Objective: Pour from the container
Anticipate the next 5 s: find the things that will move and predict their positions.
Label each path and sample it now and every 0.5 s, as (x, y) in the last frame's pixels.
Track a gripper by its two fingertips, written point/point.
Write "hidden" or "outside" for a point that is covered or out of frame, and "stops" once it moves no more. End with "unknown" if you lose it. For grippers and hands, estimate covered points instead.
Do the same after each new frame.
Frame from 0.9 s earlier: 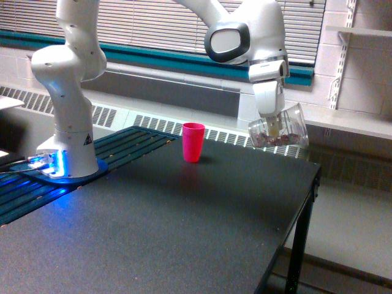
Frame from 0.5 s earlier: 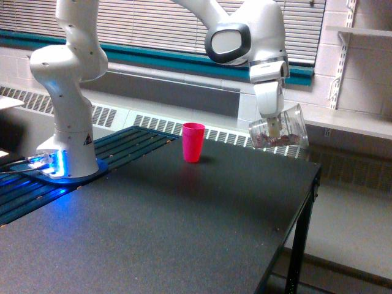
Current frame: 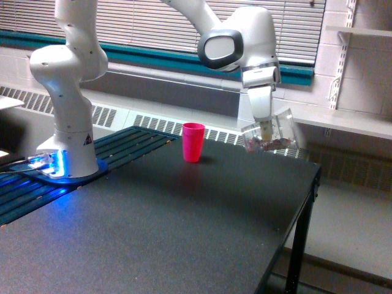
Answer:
clear plastic container: (270, 132) (257, 132) (244, 129) (231, 125) (217, 121) (206, 117) (199, 113) (196, 109) (192, 106) (190, 108) (187, 109)
wrapped candy: (284, 143) (269, 141) (255, 137) (239, 132) (224, 128) (212, 124) (205, 120) (201, 115) (198, 113) (195, 115) (192, 117)
wrapped candy: (276, 145) (262, 143) (249, 138) (234, 134) (219, 130) (207, 126) (201, 122) (197, 117) (194, 115) (191, 116) (188, 118)
gripper: (268, 135)/(268, 134) (255, 134)/(255, 134) (243, 131)/(243, 130) (230, 126)/(230, 126) (217, 123)/(217, 122) (206, 120)/(205, 120) (198, 114)/(197, 114) (195, 108)/(194, 108) (193, 107)/(192, 107) (190, 109)/(189, 109) (188, 112)/(186, 113)

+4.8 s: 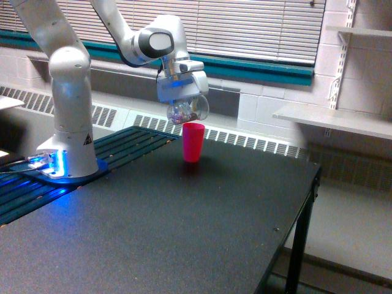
clear plastic container: (188, 109) (184, 110) (181, 110) (178, 111) (175, 111) (173, 111) (177, 111) (184, 110) (188, 109) (187, 107) (183, 107)
wrapped candy: (194, 116) (190, 117) (186, 118) (183, 119) (181, 120) (178, 120) (174, 134) (169, 152) (168, 155) stops
wrapped candy: (190, 118) (186, 118) (183, 119) (180, 120) (177, 120) (174, 120) (178, 136) (182, 156) (183, 160) stops
gripper: (189, 111)/(187, 111) (186, 114)/(184, 114) (182, 113)/(180, 113) (179, 111)/(177, 111) (175, 111)/(173, 111) (174, 112)/(172, 113) (176, 113)/(174, 113) (185, 111)/(183, 111) (189, 111)/(187, 111) (189, 109)/(187, 109) (184, 109)/(182, 110)

